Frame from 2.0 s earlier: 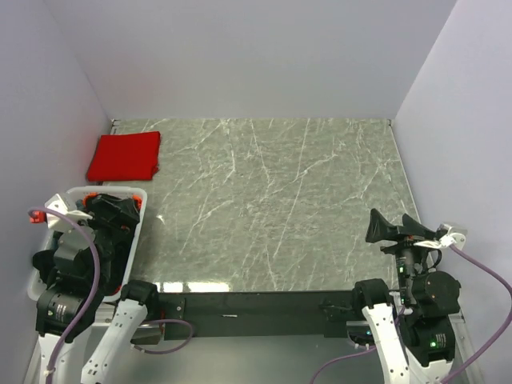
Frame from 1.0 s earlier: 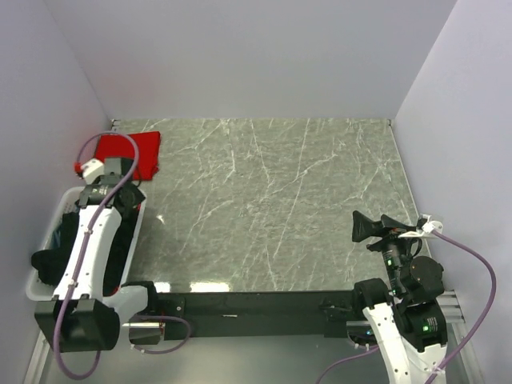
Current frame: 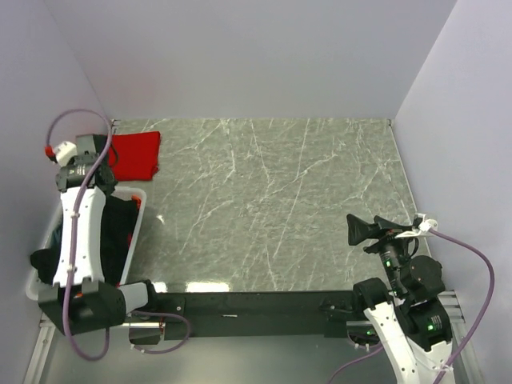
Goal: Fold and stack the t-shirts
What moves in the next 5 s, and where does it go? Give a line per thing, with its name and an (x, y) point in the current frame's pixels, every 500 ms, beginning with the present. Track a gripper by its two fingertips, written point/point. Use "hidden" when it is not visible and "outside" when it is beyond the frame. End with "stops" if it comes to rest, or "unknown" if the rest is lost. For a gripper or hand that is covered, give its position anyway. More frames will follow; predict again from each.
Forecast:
black t-shirt: (90, 238) (128, 197) (246, 190) (283, 200) (298, 204) (298, 204) (299, 204) (302, 204) (303, 207) (303, 208) (298, 206)
robot's left gripper: (101, 196)/(101, 196) (147, 145)/(147, 145) (301, 130)/(304, 129) (263, 187)/(288, 178) (217, 238)/(237, 233) (226, 240)/(245, 242) (235, 242)/(235, 242) (228, 217)/(228, 217) (195, 195)/(195, 195) (191, 199)/(191, 199) (189, 169)/(209, 160)
robot's right gripper: (349, 213)/(373, 215) (370, 213)/(395, 213) (366, 211)/(391, 213) (350, 208)/(376, 211) (321, 218)/(342, 224) (326, 219)/(346, 226) (330, 228)/(350, 242) (338, 233)/(343, 238) (389, 192)/(389, 192) (394, 188)/(394, 188) (354, 165)/(369, 174)

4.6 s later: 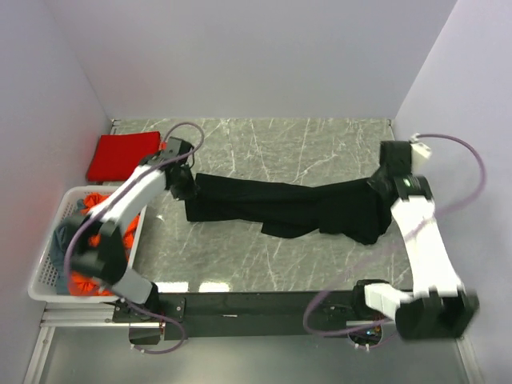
robot's left gripper: (194, 197)/(194, 197) (187, 175)/(206, 165) (182, 185)/(195, 172) (190, 180)/(199, 171) (195, 180)/(203, 172) (197, 180)/(203, 174) (198, 173)/(203, 168) (199, 173)/(205, 166) (206, 172)/(212, 165) (197, 180)/(204, 172) (194, 177)/(204, 167)
robot's right gripper: (381, 183)/(381, 183) (352, 167)/(368, 177) (344, 193)/(357, 202) (342, 191)/(355, 200) (341, 192)/(354, 200) (341, 194)/(354, 202) (341, 194)/(354, 203) (341, 198)/(353, 206) stops

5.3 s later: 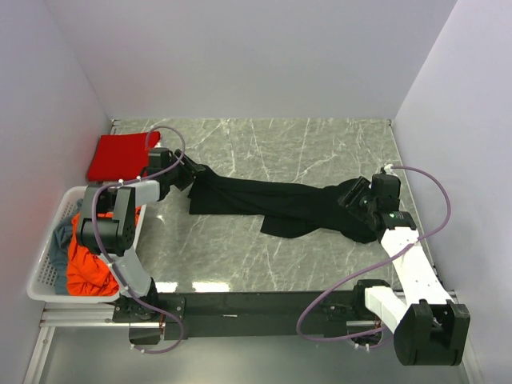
robot's left gripper: (195, 179)/(204, 169) (197, 174)/(204, 166) (196, 168)/(202, 161) (199, 169)/(205, 163) (196, 179)/(204, 171) (195, 175)/(203, 168) (196, 178)/(203, 172) (197, 174)/(201, 172) (196, 171)/(196, 171) (192, 171)/(192, 171) (190, 176)/(190, 176)
robot's right gripper: (340, 199)/(352, 208) (339, 203)/(351, 211) (339, 203)/(351, 211) (339, 203)/(351, 211) (339, 202)/(351, 210) (339, 202)/(350, 210) (339, 202)/(350, 210) (339, 202)/(351, 210) (340, 202)/(351, 211) (355, 207)/(366, 219) (372, 219)/(378, 232)

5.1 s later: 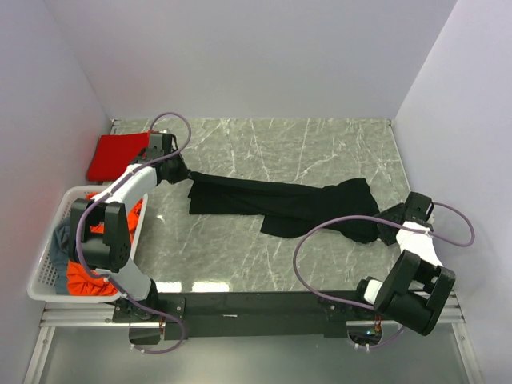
robot's right gripper: (373, 221)/(379, 234) (376, 214)/(382, 226) (371, 215)/(377, 226) (369, 219)/(376, 230) (363, 217)/(367, 224) (359, 215)/(359, 215) (342, 195)/(347, 200) (350, 207)/(361, 217) (335, 201)/(346, 209) (342, 205)/(352, 212) (327, 186)/(341, 192)

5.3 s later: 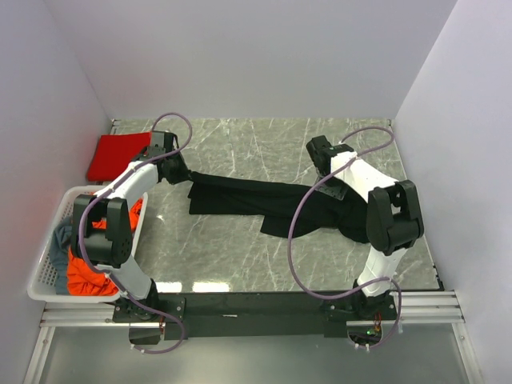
black t-shirt: (294, 206) (294, 206) (294, 206) (294, 206) (294, 205) (289, 185) (284, 166) (283, 144) (284, 151) (284, 183) (272, 211)
robot's left gripper: (190, 177)/(190, 177) (190, 178)/(190, 178) (190, 178)/(190, 178) (190, 179)/(190, 179) (190, 179)/(190, 179) (190, 179)/(190, 179) (185, 161)/(185, 161) (158, 73)/(158, 73) (85, 66)/(85, 66) (46, 87)/(46, 87) (156, 113)/(156, 113)
robot's right gripper: (326, 195)/(340, 201) (328, 196)/(340, 201) (327, 197)/(339, 201) (343, 204)/(348, 206) (345, 207)/(350, 210) (343, 206)/(345, 207) (377, 173)/(377, 173) (434, 109)/(434, 109) (481, 88)/(481, 88) outside (407, 98)/(407, 98)

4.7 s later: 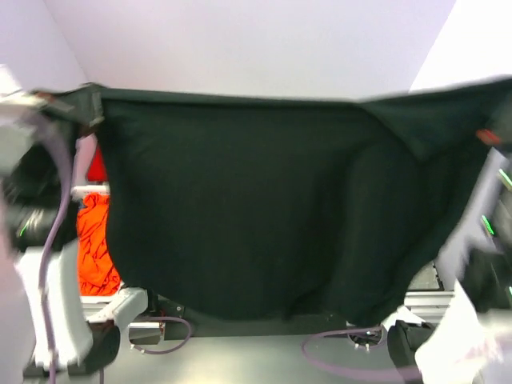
black t-shirt: (286, 198) (265, 213) (265, 193) (264, 193) (260, 199) stops
robot's left gripper: (95, 83)/(95, 83) (176, 139)/(176, 139) (184, 133)/(184, 133) (177, 119)/(177, 119) (180, 125)/(180, 125) (181, 130)/(181, 130) (180, 139)/(180, 139) (179, 137)/(179, 137) (170, 141)/(177, 134) (170, 133)/(183, 124) (182, 197)/(194, 190)
robot's right gripper: outside (376, 130)/(376, 130) (365, 123)/(365, 123) (363, 139)/(363, 139) (359, 169)/(359, 169) (353, 196)/(353, 196) (352, 198)/(352, 198) (351, 197)/(351, 197) (352, 190)/(361, 199) (322, 205)/(332, 211) (312, 216)/(321, 221)

